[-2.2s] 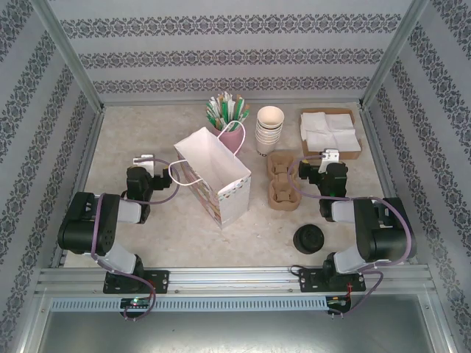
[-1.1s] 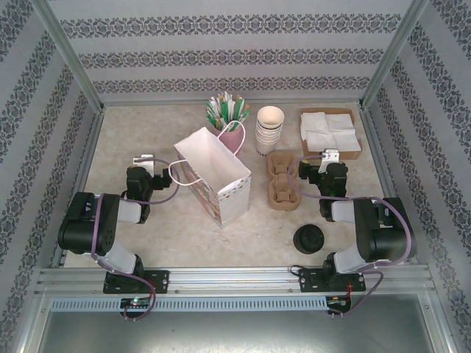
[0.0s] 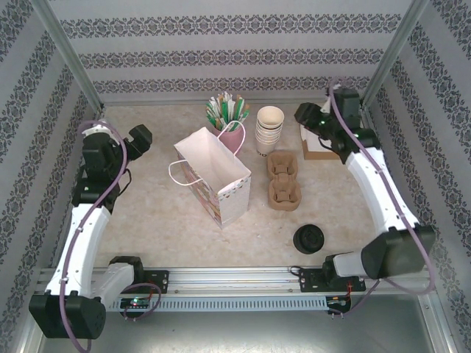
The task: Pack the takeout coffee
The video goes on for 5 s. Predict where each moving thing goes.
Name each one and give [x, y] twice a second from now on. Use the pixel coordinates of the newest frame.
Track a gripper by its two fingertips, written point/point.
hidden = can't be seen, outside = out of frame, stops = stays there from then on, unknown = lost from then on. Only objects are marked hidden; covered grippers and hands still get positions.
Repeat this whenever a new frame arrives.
paper coffee cup: [269, 121] [269, 121] [269, 121] [268, 120] [271, 114] [286, 108] [288, 171] [274, 214] [266, 221] [263, 221] [262, 221]
robot's left gripper: [123, 143]/[144, 130] [144, 152]/[161, 142] [146, 152]/[161, 143] [147, 152]/[161, 143] [147, 152]/[160, 143] [144, 156]/[157, 148] [151, 175]/[160, 168] [167, 199]/[177, 192] [172, 204]/[182, 196] stops
robot's right gripper: [300, 112]/[309, 118] [283, 121]/[289, 125] [281, 120]/[285, 122] [281, 119]/[282, 120] [282, 113]/[282, 113] [305, 101]/[305, 101] [307, 177]/[307, 177] [287, 210]/[287, 210] [279, 213]/[279, 213] [275, 215]/[277, 216] [282, 211]/[298, 215]

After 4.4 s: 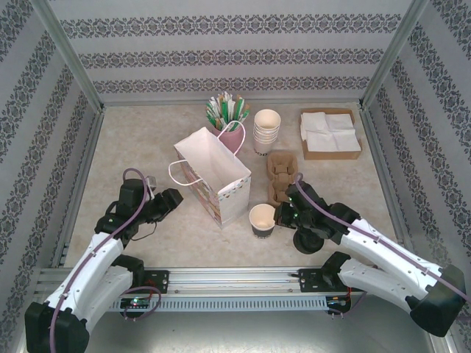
black cup lid: [309, 238] [309, 238] [309, 238] [309, 238] [308, 238] [305, 237] [304, 236] [303, 236] [302, 235] [303, 235] [295, 231]
robot's right gripper: [277, 215]/[277, 215] [279, 214]/[291, 217] [303, 219]/[323, 233] [300, 228]/[323, 243] [300, 230]/[321, 243] [299, 228]/[319, 240] [298, 228]/[318, 239] stops

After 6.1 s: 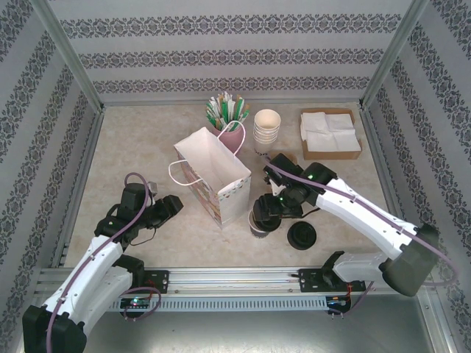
robot's right gripper: [260, 217]/[279, 216] [256, 219]/[276, 217] [256, 219]/[276, 215] [256, 220]/[276, 216] [254, 221]/[275, 216] [253, 222]/[274, 217] [252, 220]/[275, 217] stops

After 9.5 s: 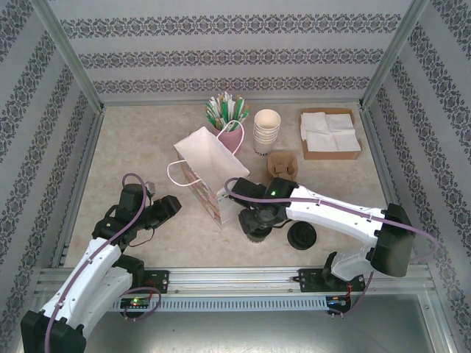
paper coffee cup: [258, 226] [258, 227] [263, 229] [267, 231] [266, 229] [264, 228] stops
black cup lid: [258, 223] [259, 224] [264, 227] [269, 229] [269, 224] [264, 225] stops
robot's right gripper: [250, 226]/[268, 219] [250, 227]/[268, 219] [255, 229]/[274, 221] [258, 232]/[282, 222] [262, 223]/[285, 216] [260, 225]/[279, 220] [281, 187]/[295, 186] [279, 179]/[291, 179] stops

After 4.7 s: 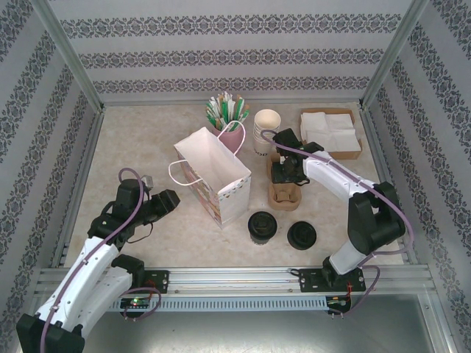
brown pulp cup carrier: [283, 179] [283, 179] [286, 174] [286, 145] [243, 132] [216, 129] [213, 144] [210, 158] [214, 165] [216, 168] [217, 173]
robot's left gripper: [167, 206]/[178, 198] [167, 206]/[178, 199] [167, 206]/[178, 199] [164, 195]/[175, 188] [155, 171]/[169, 165] [151, 156]/[167, 151] [151, 155]/[168, 150] [153, 156]/[170, 151] [153, 156]/[171, 152] [155, 157]/[173, 153] [156, 158]/[174, 154]
robot's right gripper: [278, 178]/[289, 177] [279, 178]/[288, 178] [281, 173]/[290, 173] [280, 147]/[290, 145] [252, 120]/[263, 115] [205, 134]/[214, 128] [201, 149]/[208, 143] [205, 160]/[213, 155] [211, 167]/[219, 161] [213, 170]/[220, 165] [211, 172]/[218, 167]

